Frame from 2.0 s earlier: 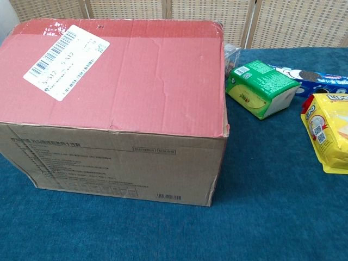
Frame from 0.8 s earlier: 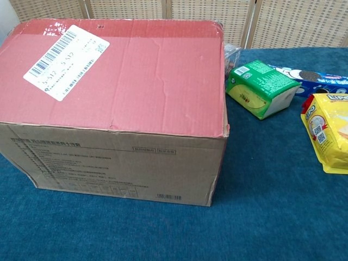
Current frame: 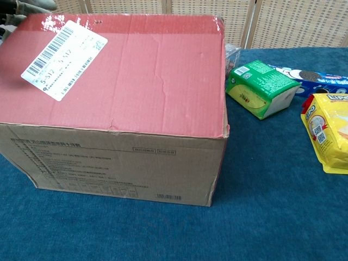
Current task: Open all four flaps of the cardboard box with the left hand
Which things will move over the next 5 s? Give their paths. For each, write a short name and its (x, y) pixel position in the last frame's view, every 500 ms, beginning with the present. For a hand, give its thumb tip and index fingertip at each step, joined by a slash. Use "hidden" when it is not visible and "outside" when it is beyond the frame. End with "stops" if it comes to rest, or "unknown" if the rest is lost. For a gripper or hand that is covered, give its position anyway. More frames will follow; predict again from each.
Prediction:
red and brown cardboard box: (115, 106) (115, 99) (117, 99) (116, 141) (114, 141) (114, 141) (114, 141) (114, 141) (115, 136) stops
five-fingered robot hand: (7, 44)/(56, 7) outside outside outside (26, 48)/(41, 19) (6, 80)/(80, 16) (33, 94)/(97, 31) (44, 78)/(100, 15) (57, 27)/(103, 0) outside (116, 1)/(158, 0)

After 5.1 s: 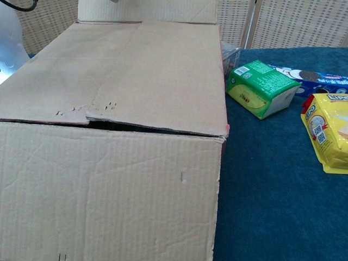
red and brown cardboard box: (115, 136) (115, 136) (115, 137) (116, 137) (118, 137) (121, 137) (126, 136) (137, 133) (143, 134) (144, 137) (144, 138)
five-fingered robot hand: (116, 1)/(158, 0) (112, 23)/(156, 0) (101, 48)/(147, 0) (109, 69)/(155, 0) (136, 58)/(176, 0) (146, 34)/(182, 0) outside outside (258, 19)/(276, 0) (222, 33)/(240, 0) (161, 43)/(178, 17)

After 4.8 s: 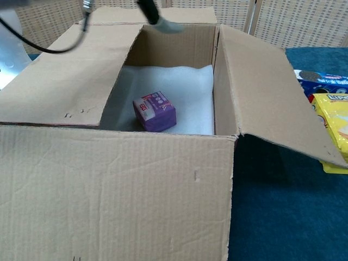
red and brown cardboard box: (144, 138) (144, 138) (144, 138) (143, 138) (141, 137) (137, 133) (130, 120) (131, 124) (132, 131) (132, 134) (133, 134)
small purple tissue pack: (155, 112) (155, 112) (155, 112) (154, 112) (152, 112) (148, 109) (141, 101) (143, 104) (146, 108) stops
five-fingered robot hand: (183, 28)/(201, 0) (128, 66)/(143, 42) (141, 80)/(151, 58) (142, 90)/(147, 68) (130, 83)/(129, 62) (117, 56)/(113, 32) outside outside outside outside outside

